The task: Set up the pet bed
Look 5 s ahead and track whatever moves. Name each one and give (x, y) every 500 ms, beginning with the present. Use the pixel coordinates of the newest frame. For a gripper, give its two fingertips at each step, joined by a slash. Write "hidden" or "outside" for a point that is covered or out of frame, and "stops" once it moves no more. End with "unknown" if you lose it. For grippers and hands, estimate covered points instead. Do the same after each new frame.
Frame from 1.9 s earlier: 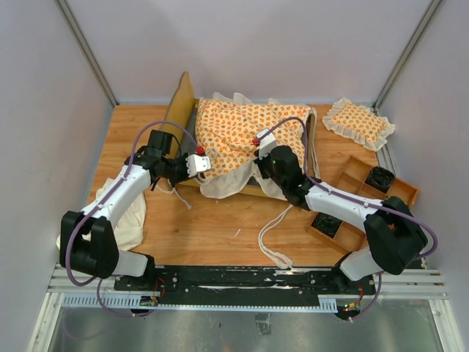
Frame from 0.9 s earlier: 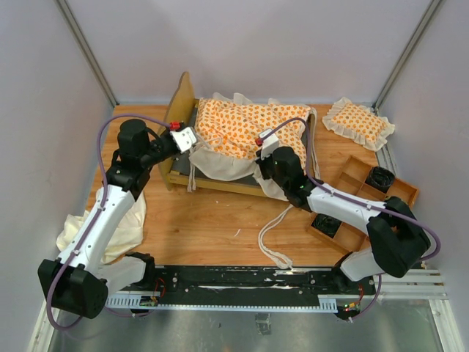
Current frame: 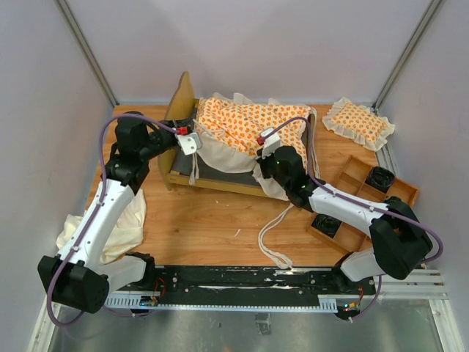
robot's left gripper: (193, 120)/(193, 120) (190, 119)/(190, 119) (190, 117)/(190, 117) (188, 119)/(188, 119) (188, 115)/(188, 115) (188, 113)/(188, 113) (184, 131)/(184, 131) (187, 144)/(187, 144) (187, 150)/(187, 150) (185, 150)/(185, 150) (192, 139)/(192, 139)
robot's right gripper: (259, 158)/(259, 158) (257, 158)/(258, 158) (257, 158)/(257, 158) (257, 158)/(257, 158) (256, 158)/(257, 158) (255, 156)/(255, 156) (255, 156)/(255, 156) (255, 157)/(255, 157) (255, 158)/(256, 157) (259, 150)/(259, 150) (262, 146)/(262, 146)

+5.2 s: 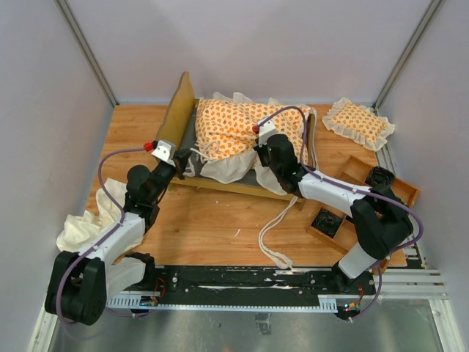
robot's left gripper: (191, 150)/(191, 150) (192, 148)/(192, 148) (195, 149)/(195, 149) (186, 142)/(188, 142) (167, 149)/(177, 150) (186, 192)/(193, 192) (192, 195)/(200, 196) (193, 186)/(201, 186) (197, 182)/(198, 182) (195, 184)/(198, 183) (198, 185)/(204, 183)

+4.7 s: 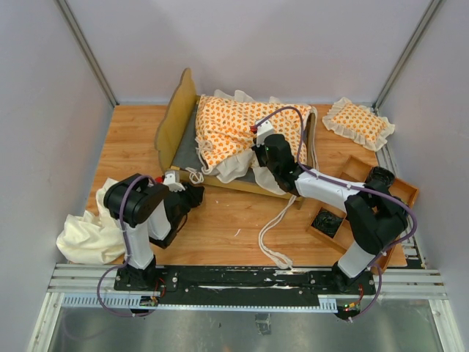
robot's left gripper: (198, 187)/(203, 186) (197, 184)/(205, 182) (199, 183)/(199, 183) (198, 178)/(198, 178) (197, 187)/(204, 186) (193, 183)/(204, 182) (194, 181)/(202, 180) (200, 178)/(200, 178) (198, 180)/(198, 180) (198, 195)/(198, 195) (191, 196)/(191, 196)

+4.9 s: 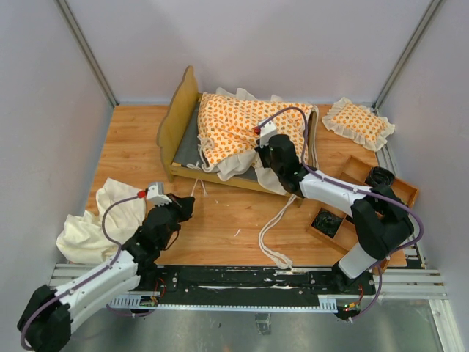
robot's left gripper: (193, 197)/(193, 197) (181, 202)/(181, 202) (167, 195)/(167, 195) (142, 195)/(142, 195) (154, 193)/(167, 186) (171, 199)/(185, 194) (176, 200)/(181, 196) (166, 199)/(166, 199) (162, 190)/(175, 185) (161, 187)/(176, 183) (166, 187)/(179, 185)
robot's right gripper: (262, 149)/(263, 148) (263, 149)/(263, 149) (263, 149)/(263, 149) (263, 148)/(263, 148) (263, 148)/(264, 148) (265, 145)/(265, 145) (264, 147)/(266, 146) (266, 146)/(272, 143) (229, 157)/(236, 151) (198, 148)/(204, 139) (198, 149)/(199, 149)

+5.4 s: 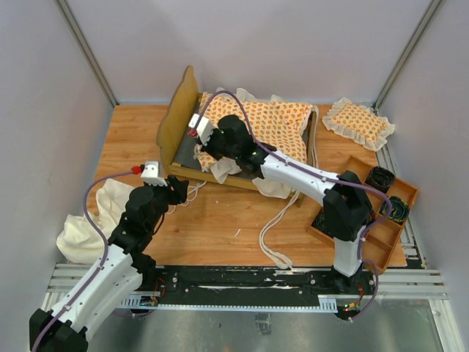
robot's left gripper: (174, 179)/(187, 180) (183, 159)/(198, 165) (182, 152)/(194, 156) (167, 163)/(183, 162) (180, 173)/(196, 174) (189, 174)/(204, 175) (193, 164)/(198, 164) (195, 164)/(206, 166) (181, 159)/(181, 159) (158, 151)/(158, 151) (156, 155)/(156, 155)
robot's right gripper: (202, 145)/(202, 145) (210, 142)/(210, 142) (208, 142)/(208, 142) (206, 153)/(206, 153) (199, 155)/(199, 155) (197, 151)/(197, 151) (197, 154)/(198, 154) (196, 153)/(197, 153) (201, 159)/(206, 158) (189, 193)/(191, 182) (179, 205)/(179, 190)

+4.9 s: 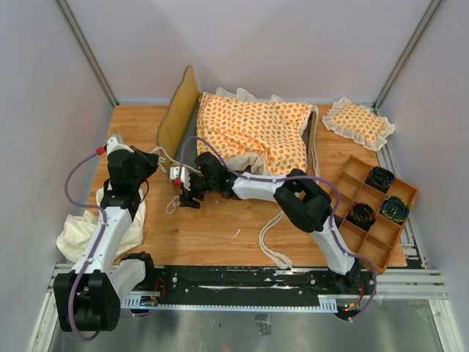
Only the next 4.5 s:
robot's left gripper: (156, 155)/(156, 155) (153, 158)/(153, 158) (150, 165)/(150, 165) (157, 192)/(157, 192) (156, 184)/(163, 177) (154, 178)/(163, 173) (190, 186)/(200, 185) (194, 200)/(206, 200) (196, 206)/(208, 205) (200, 211)/(200, 211)
robot's right gripper: (180, 206)/(180, 190) (182, 206)/(182, 194) (186, 207)/(186, 207) (176, 174)/(176, 174) (167, 162)/(167, 162) (183, 198)/(185, 189) (210, 186)/(220, 172) (231, 182)/(242, 169) (233, 181)/(245, 168) (235, 182)/(247, 169)

